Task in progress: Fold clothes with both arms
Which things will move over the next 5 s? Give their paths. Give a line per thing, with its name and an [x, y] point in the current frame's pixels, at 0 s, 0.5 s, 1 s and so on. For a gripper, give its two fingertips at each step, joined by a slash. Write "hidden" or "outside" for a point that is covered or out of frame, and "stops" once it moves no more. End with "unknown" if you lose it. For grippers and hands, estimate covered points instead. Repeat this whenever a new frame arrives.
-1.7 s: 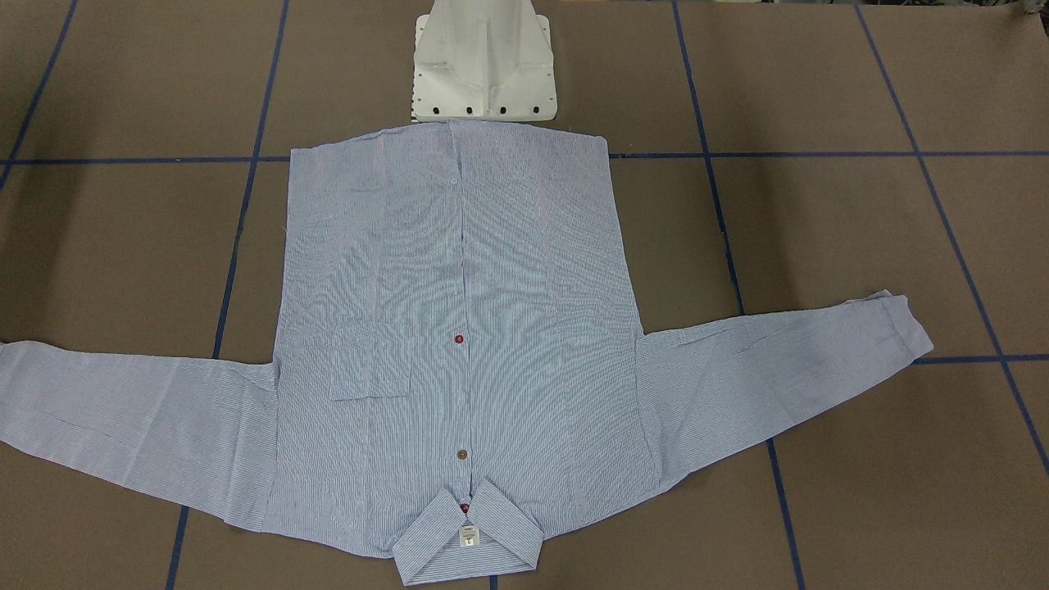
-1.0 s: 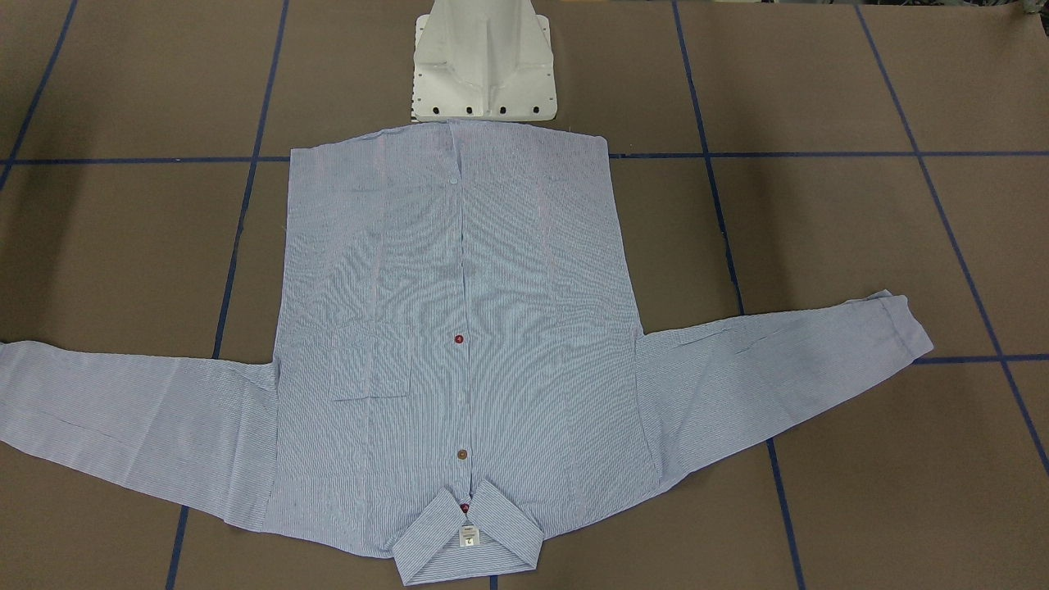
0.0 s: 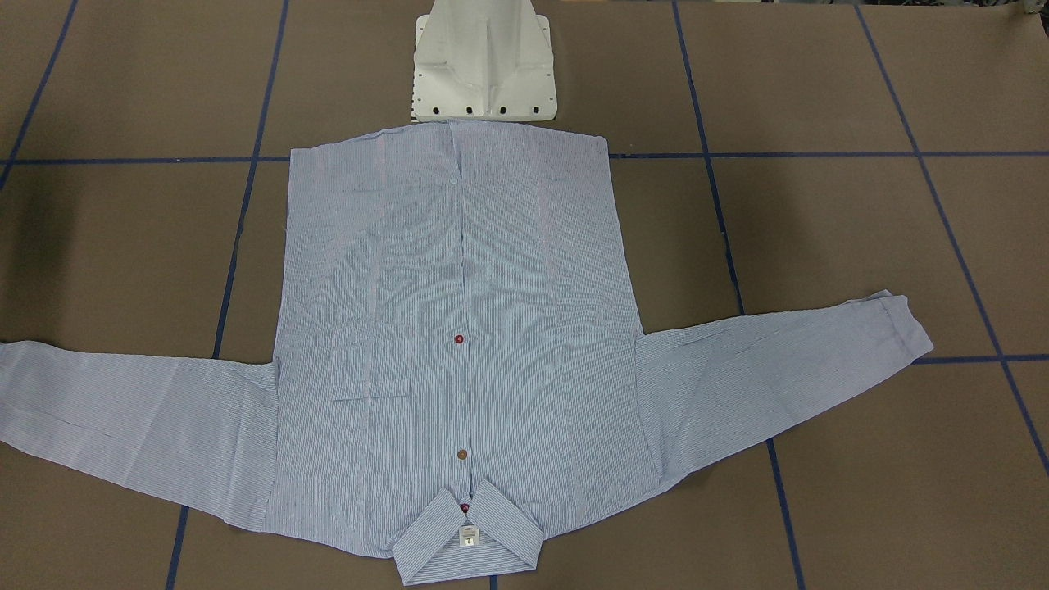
light blue striped shirt: [459, 357] [459, 357] [459, 357] [459, 357] [459, 357] [459, 358] [459, 358] [459, 359] [459, 360] [464, 360] [505, 352]
robot's right gripper: outside outside outside [25, 352]/outside [27, 351]/outside [24, 349]/outside [17, 361]/outside outside outside [50, 385]/[43, 390] [282, 351]/[274, 357]

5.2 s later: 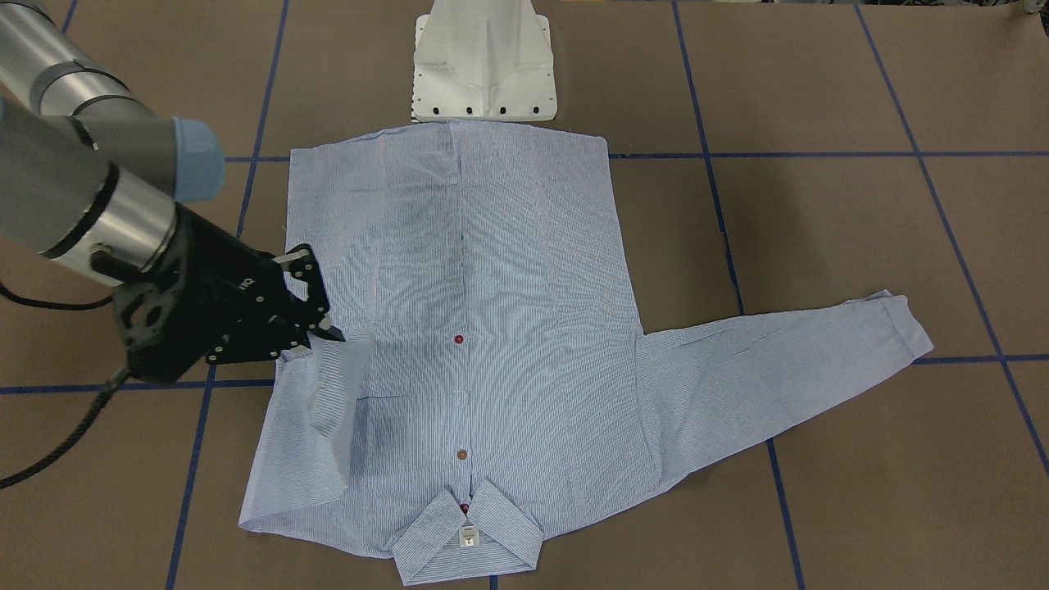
robot's left gripper: outside outside outside outside outside outside outside outside/[1020, 273] [1000, 298]/[941, 300] [948, 318]/[901, 325] [936, 321]/[893, 328]
robot's right gripper: [339, 342]/[331, 349] [449, 360]/[442, 366] [517, 387]/[510, 392] [556, 386]/[545, 394] [582, 364]/[536, 396] [567, 373]/[516, 405] [502, 367]/[445, 398] [411, 344]/[341, 369] [314, 299]/[233, 316] [262, 270]/[182, 287] [259, 268]/[179, 284]

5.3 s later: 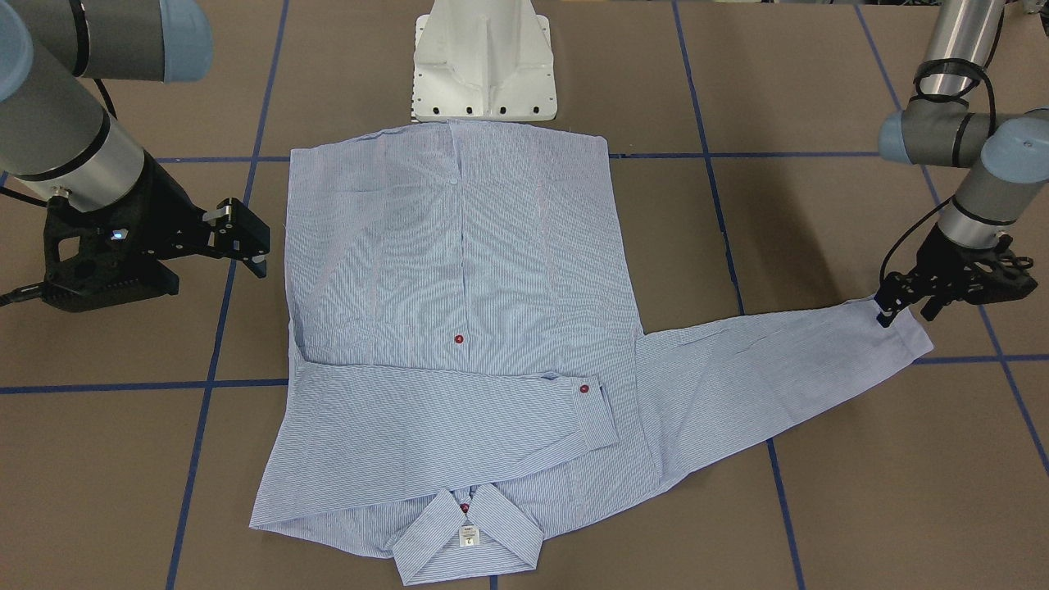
light blue striped shirt: [518, 349] [518, 349] [518, 349] [518, 349] [517, 348] [517, 348] [512, 346] [501, 346] [482, 346] [465, 346] [464, 346]
robot's left gripper: [923, 319]/[882, 324] [910, 312]/[873, 316] [901, 303]/[879, 304] [903, 301]/[879, 303] [896, 301]/[875, 303] [870, 294]/[869, 294] [829, 263]/[828, 264] [788, 265]/[788, 265] [682, 268]/[682, 268] [559, 260]/[558, 261] [540, 313]/[539, 313]
robot's right gripper: [262, 271]/[182, 287] [266, 271]/[186, 288] [265, 273]/[185, 289] [269, 273]/[190, 289] [270, 274]/[190, 290] [269, 275]/[189, 291] [254, 275]/[174, 290] [201, 259]/[122, 269] [103, 239]/[24, 250] [62, 237]/outside [62, 239]/outside

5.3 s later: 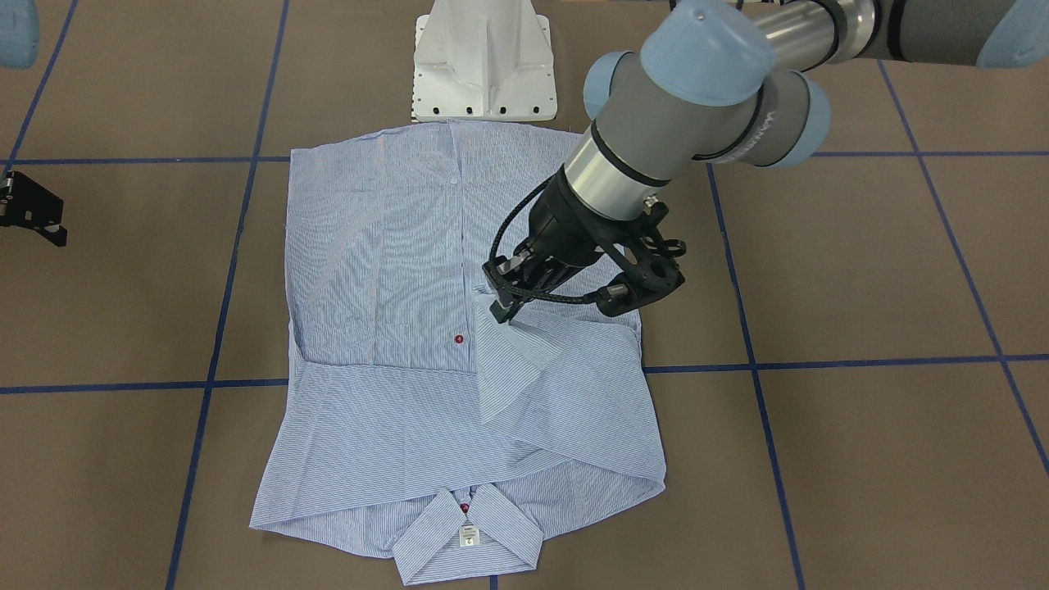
robot's left gripper: [504, 318]/[503, 318] [406, 336]/[406, 336] [396, 368]/[394, 368] [384, 326]/[333, 319] [389, 308]/[325, 297] [416, 335]/[357, 334] [418, 347]/[379, 352] [415, 359]/[394, 363] [430, 381]/[410, 386] [408, 371]/[390, 375] [400, 363]/[384, 365]

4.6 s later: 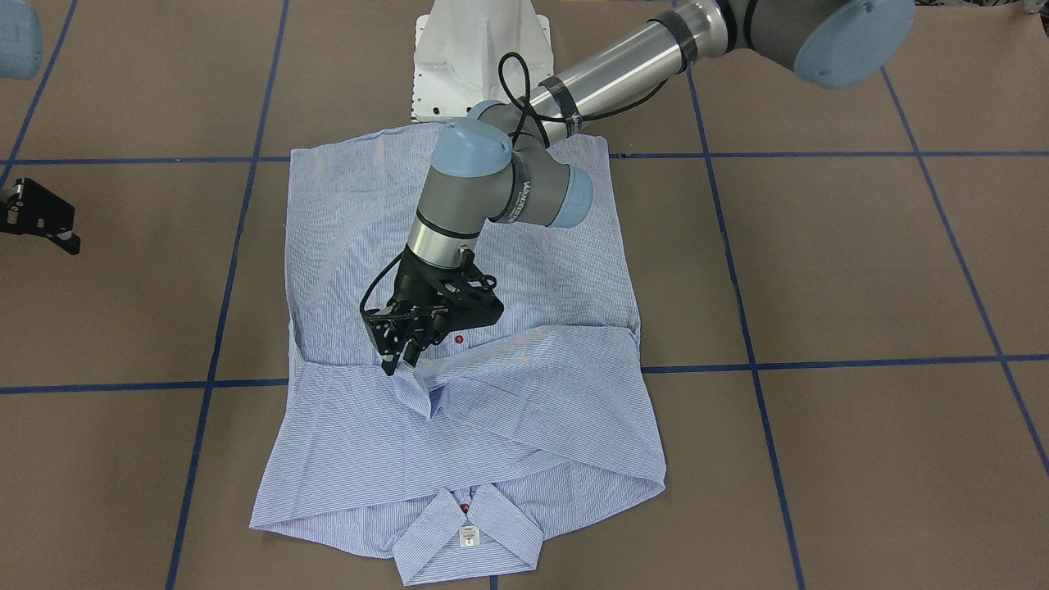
robot's left gripper: [406, 368]/[387, 372] [399, 363]/[385, 365] [393, 367]/[392, 367] [379, 362]/[379, 362] [369, 356]/[368, 356] [360, 347]/[359, 347] [349, 326]/[348, 326] [359, 324]/[336, 316] [394, 317]/[334, 296] [477, 299]/[417, 282] [583, 247]/[523, 228]
robot's right gripper: [75, 248]/outside [76, 249]/outside [76, 250]/outside [75, 250]/outside [75, 250]/outside [75, 252]/outside [73, 252]/outside [73, 253]/outside [78, 248]/[0, 263] [95, 218]/[19, 231] [187, 192]/[129, 205]

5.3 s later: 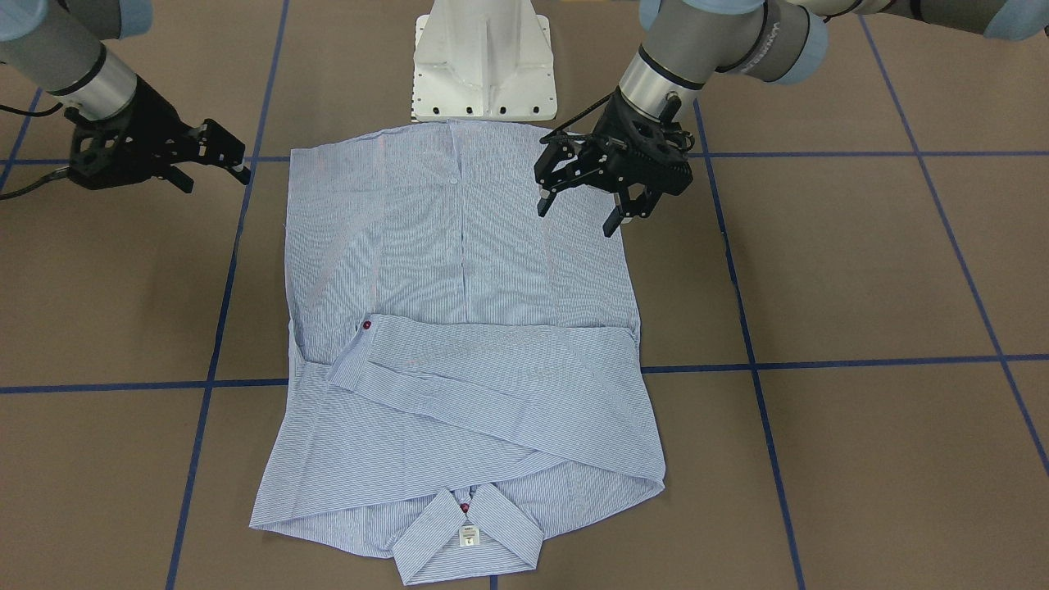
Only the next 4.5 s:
robot's left gripper: [602, 234]/[542, 215] [613, 234]/[554, 215] [613, 233]/[554, 214] [612, 232]/[553, 213] [612, 232]/[553, 213] [612, 232]/[553, 214] [612, 233]/[553, 214] [614, 233]/[554, 215] [621, 236]/[562, 220] [637, 214]/[585, 209]
robot's right gripper: [245, 182]/[192, 190] [311, 167]/[260, 171] [321, 160]/[275, 161] [317, 161]/[279, 160] [314, 162]/[283, 161] [310, 161]/[289, 160] [308, 161]/[289, 160] [303, 157]/[302, 157] [306, 154]/[306, 154] [316, 154]/[316, 154]

